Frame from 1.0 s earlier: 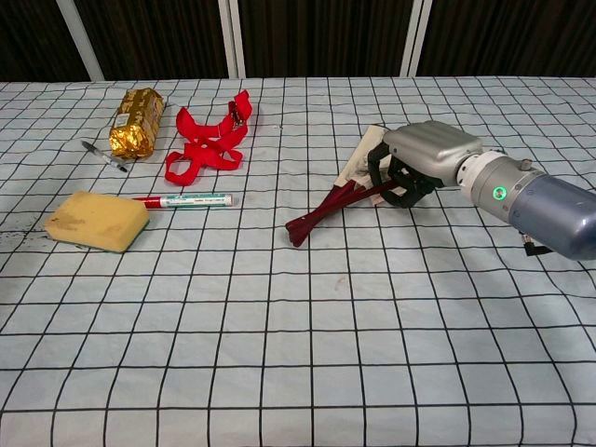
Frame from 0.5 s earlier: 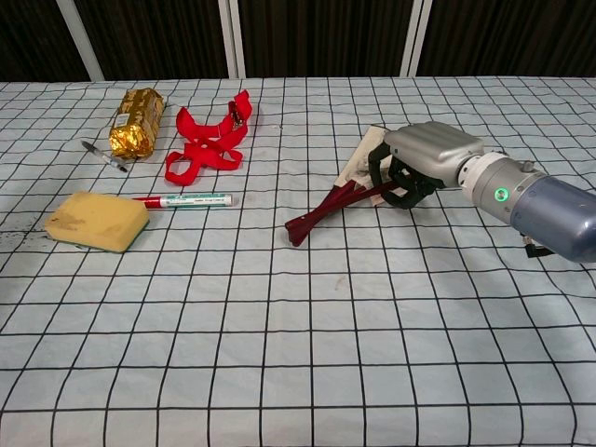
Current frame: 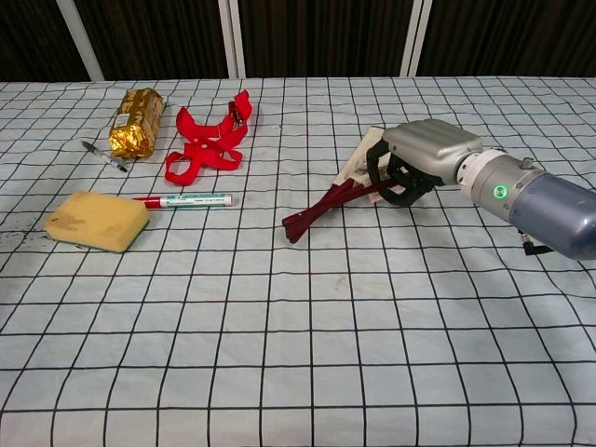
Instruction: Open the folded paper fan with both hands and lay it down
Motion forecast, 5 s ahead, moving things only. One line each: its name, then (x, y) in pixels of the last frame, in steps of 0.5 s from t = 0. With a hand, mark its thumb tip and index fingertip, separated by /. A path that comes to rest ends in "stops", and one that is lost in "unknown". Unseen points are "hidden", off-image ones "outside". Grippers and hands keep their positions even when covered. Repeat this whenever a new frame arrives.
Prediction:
folding paper fan: (363, 174) (343, 133) (326, 71) (310, 29) (290, 7) (279, 2) (272, 1) (280, 4) (315, 14) (343, 37) (365, 73)
left robot hand: outside outside outside (97, 66)/(78, 6) (179, 50)/(163, 0) (223, 43)/(205, 0) (228, 35)/(210, 6) (199, 22)/(187, 10) (160, 11)/(152, 0) (176, 26)/(168, 9) (191, 61)/(187, 45)
right robot hand: (381, 190)/(375, 183) (358, 133)/(351, 127) (346, 37)/(345, 26) (337, 0)/(335, 0) outside outside outside outside outside (447, 13)/(443, 3) (465, 61)/(463, 50)

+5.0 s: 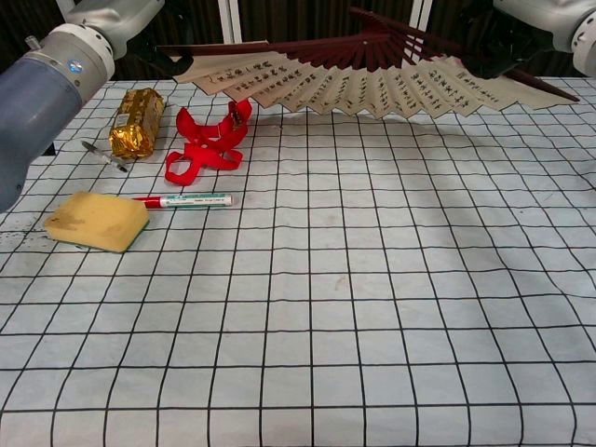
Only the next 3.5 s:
folding paper fan: (365, 73) (374, 96) (379, 115) (341, 138) (330, 153) (328, 169) stops
left robot hand: (191, 61)/(187, 45) (196, 89)/(193, 76) (199, 108)/(194, 97) (191, 124)/(195, 110) (188, 158)/(191, 135) (158, 178)/(179, 106) (81, 160)/(103, 74) outside
right robot hand: (465, 61)/(463, 50) (470, 94)/(467, 84) (477, 120)/(474, 113) (493, 174)/(467, 101) (512, 209)/(475, 120) (538, 219)/(500, 124) (582, 211)/(546, 105) outside

